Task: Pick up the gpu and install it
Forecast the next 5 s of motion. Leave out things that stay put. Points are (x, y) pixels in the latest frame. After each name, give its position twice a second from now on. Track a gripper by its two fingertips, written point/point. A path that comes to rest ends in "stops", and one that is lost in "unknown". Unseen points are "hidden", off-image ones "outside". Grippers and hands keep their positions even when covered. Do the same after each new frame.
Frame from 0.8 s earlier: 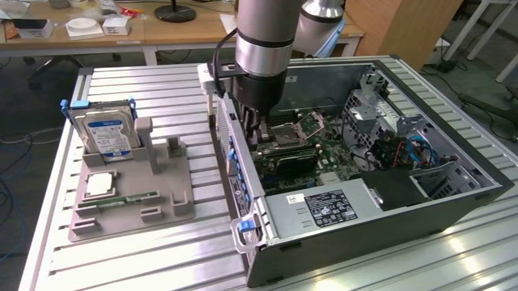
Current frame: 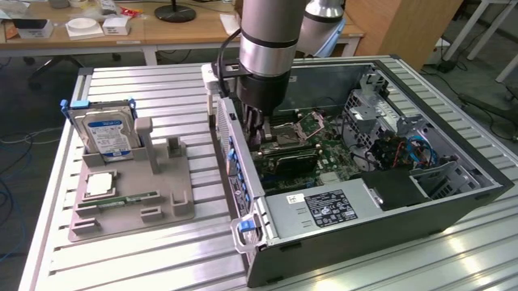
gripper: (252, 150)/(252, 150) (252, 151)/(252, 151) (252, 153)/(252, 153) (250, 153)/(250, 153) (251, 155)/(251, 155) (251, 156)/(251, 156) (250, 157)/(250, 157) (253, 157)/(253, 157) (258, 156)/(258, 156) (263, 155)/(263, 156) (265, 155)/(265, 155)

